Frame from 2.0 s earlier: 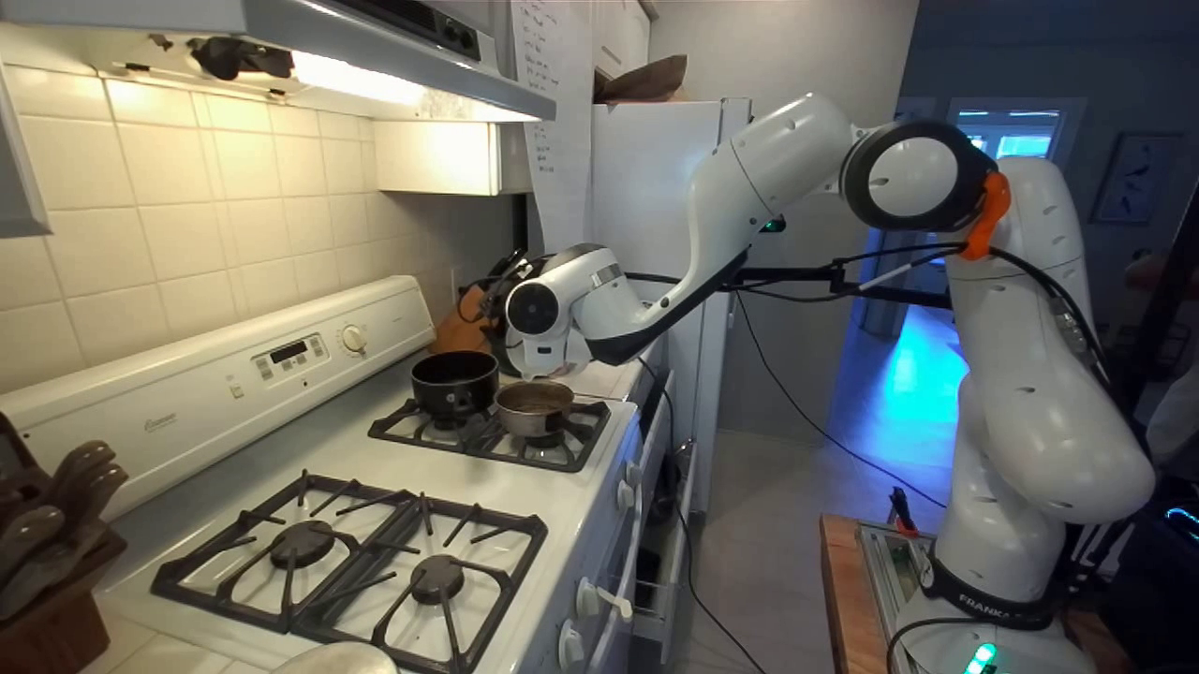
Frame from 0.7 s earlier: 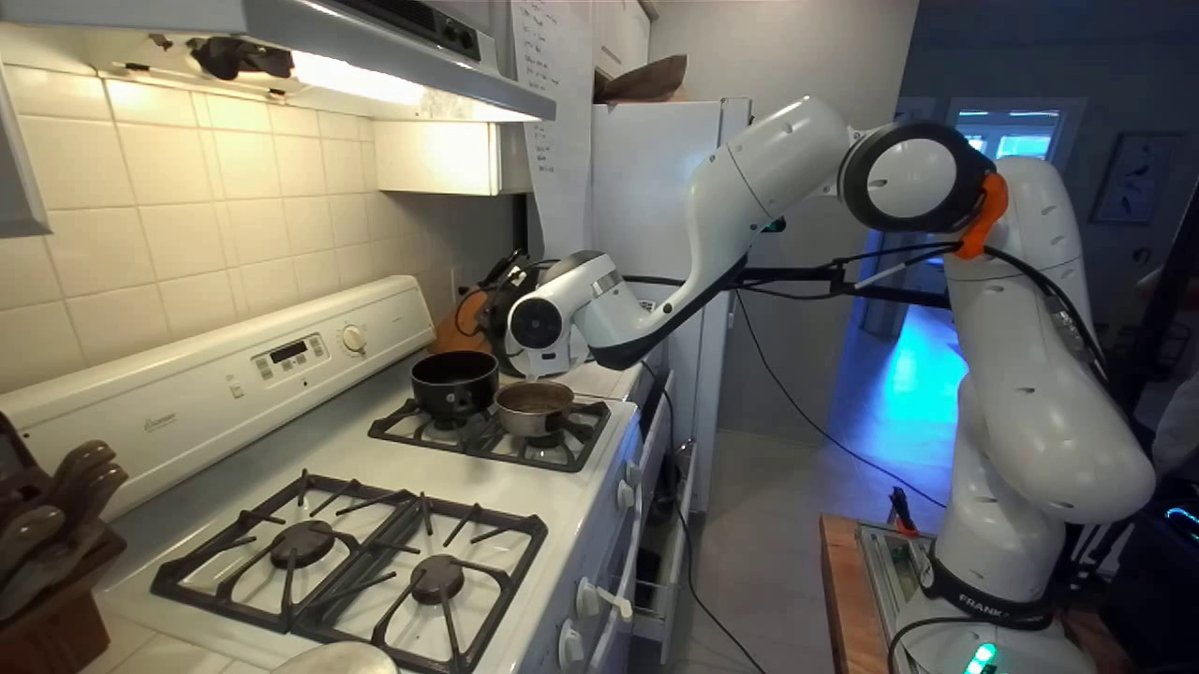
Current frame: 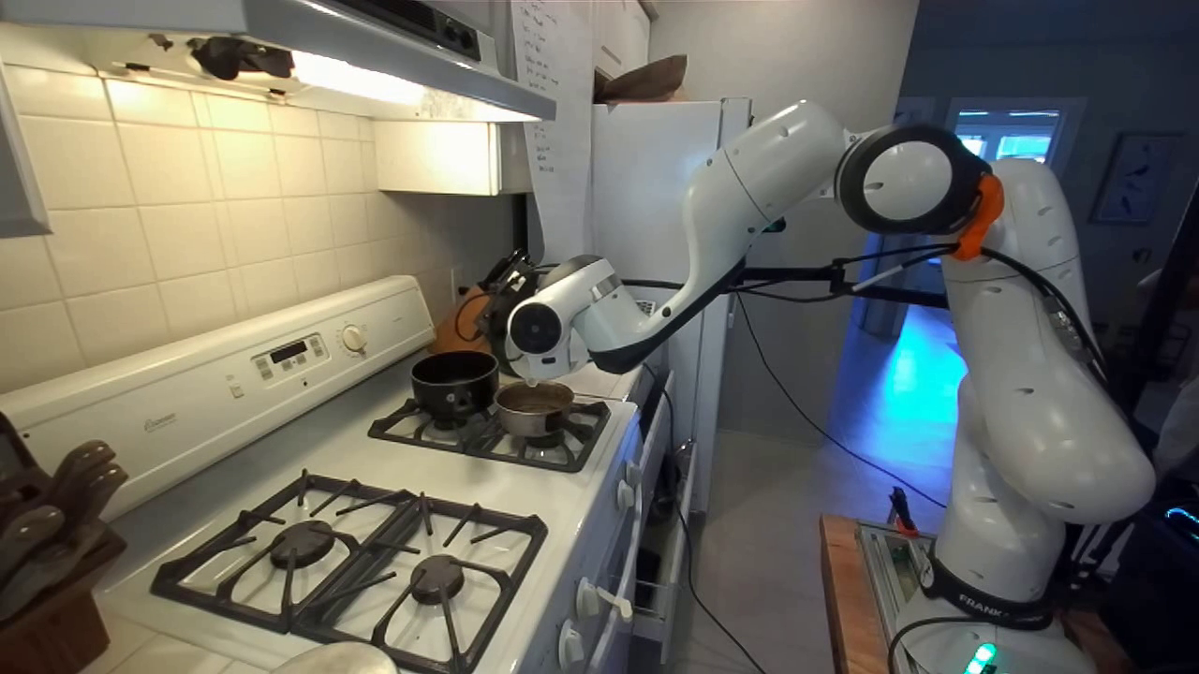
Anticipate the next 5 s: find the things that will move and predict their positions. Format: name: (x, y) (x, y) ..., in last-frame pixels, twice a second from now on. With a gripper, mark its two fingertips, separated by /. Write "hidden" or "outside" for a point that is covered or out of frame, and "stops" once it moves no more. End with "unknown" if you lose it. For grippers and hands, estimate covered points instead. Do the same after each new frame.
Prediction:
gripper: (550, 321)/(552, 319) (550, 326)/(552, 324) (547, 322)/(549, 320) (544, 317)/(545, 315) (543, 315)/(544, 313) (542, 308)/(544, 306) (541, 306)/(543, 304) (543, 304)/(544, 302) (542, 297)/(543, 295) stops

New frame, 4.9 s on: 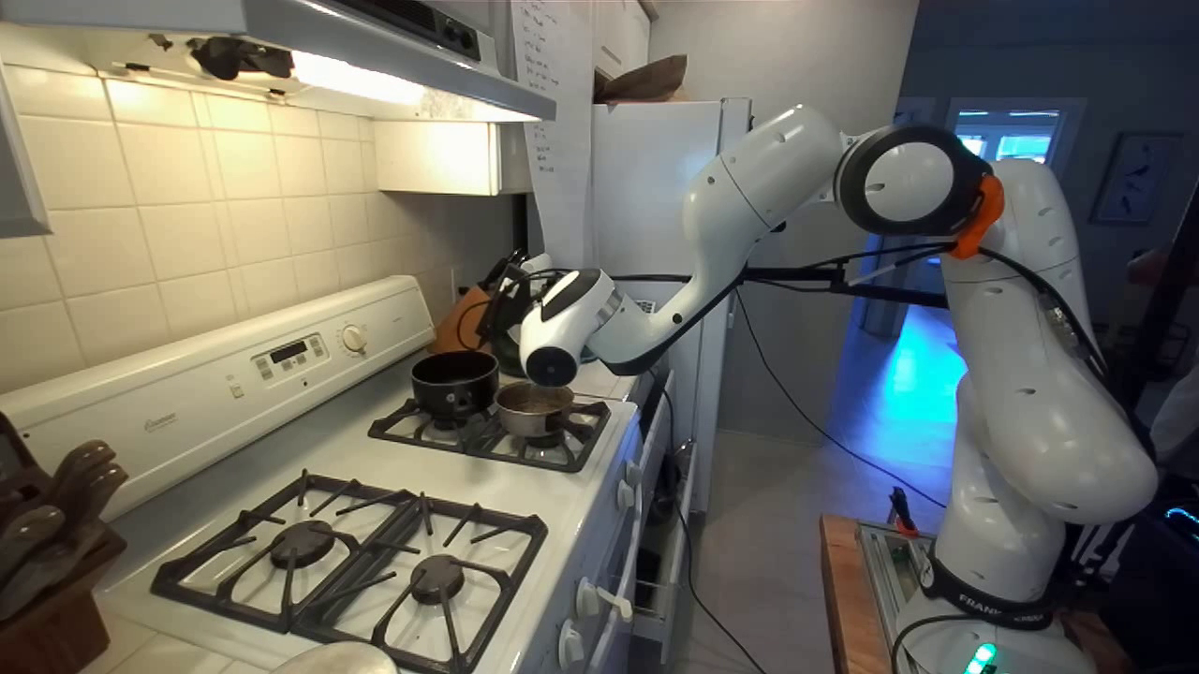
gripper: (542, 290)/(543, 288) (543, 289)/(544, 287) (543, 287)/(544, 285) (543, 285)/(544, 283) (544, 286)/(545, 284) (552, 292)/(553, 290) (560, 292)/(561, 290) (577, 294)/(579, 293) (584, 302)/(586, 301) (583, 303)/(585, 303) (582, 318)/(585, 317)

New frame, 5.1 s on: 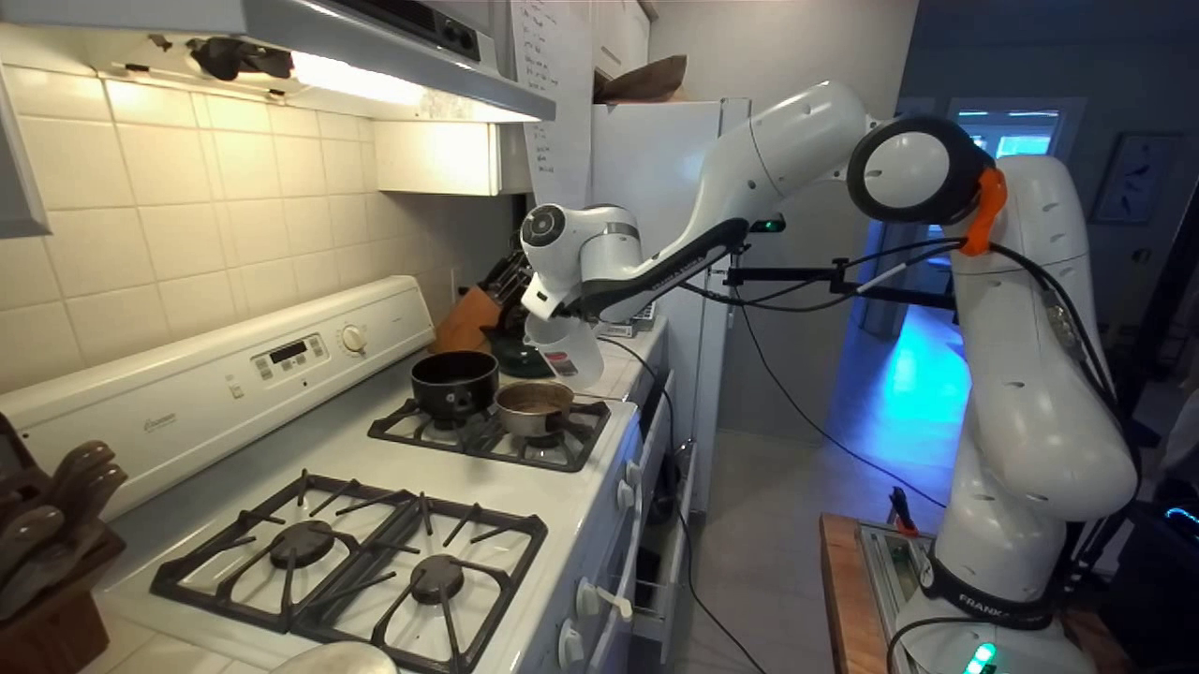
translucent plastic measuring jug: (566, 346) (576, 346) (588, 343) stops
gripper: (583, 316)/(585, 316) (596, 317)/(598, 316) (612, 312)/(614, 312) (610, 315)/(612, 315) (619, 317)/(621, 317) (625, 319)/(627, 320) (617, 321)/(620, 322) (616, 319)/(618, 320) (613, 323)/(615, 323) (610, 323)/(612, 324) (602, 317)/(620, 322)

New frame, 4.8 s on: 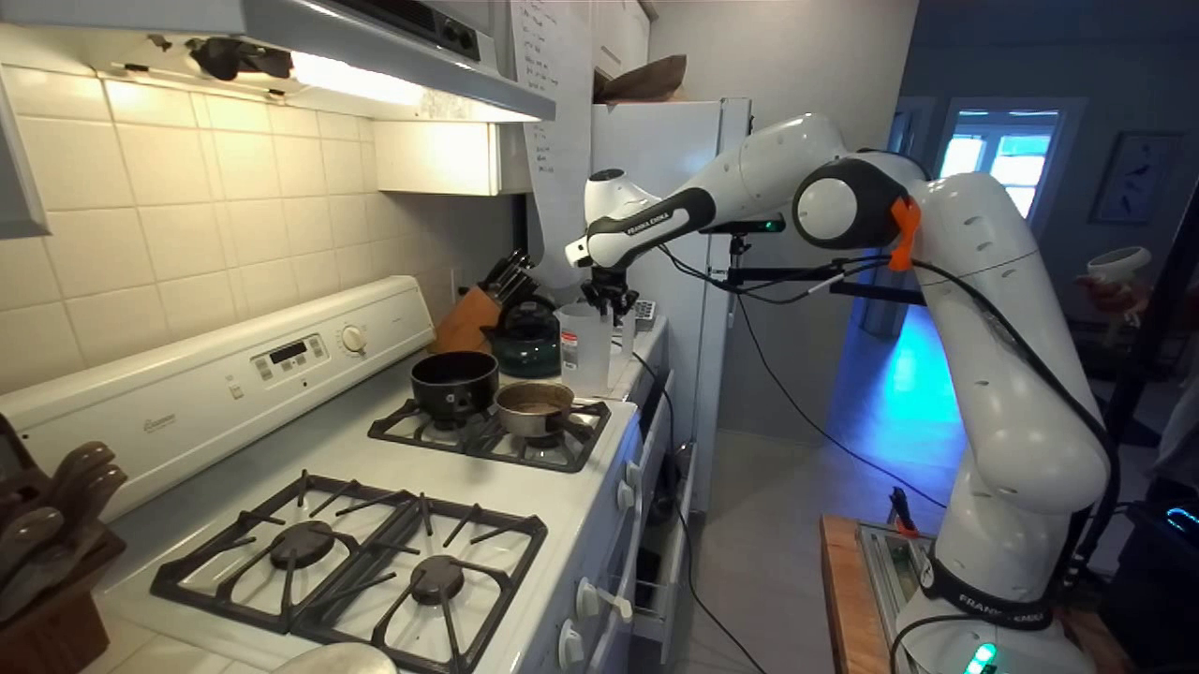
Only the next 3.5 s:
gripper: (605, 320)/(617, 323) (594, 308)/(622, 316) (580, 297)/(615, 305) (567, 289)/(606, 292) (554, 298)/(595, 296) (554, 315)/(591, 304) (531, 353)/(568, 335) (537, 351)/(573, 333)

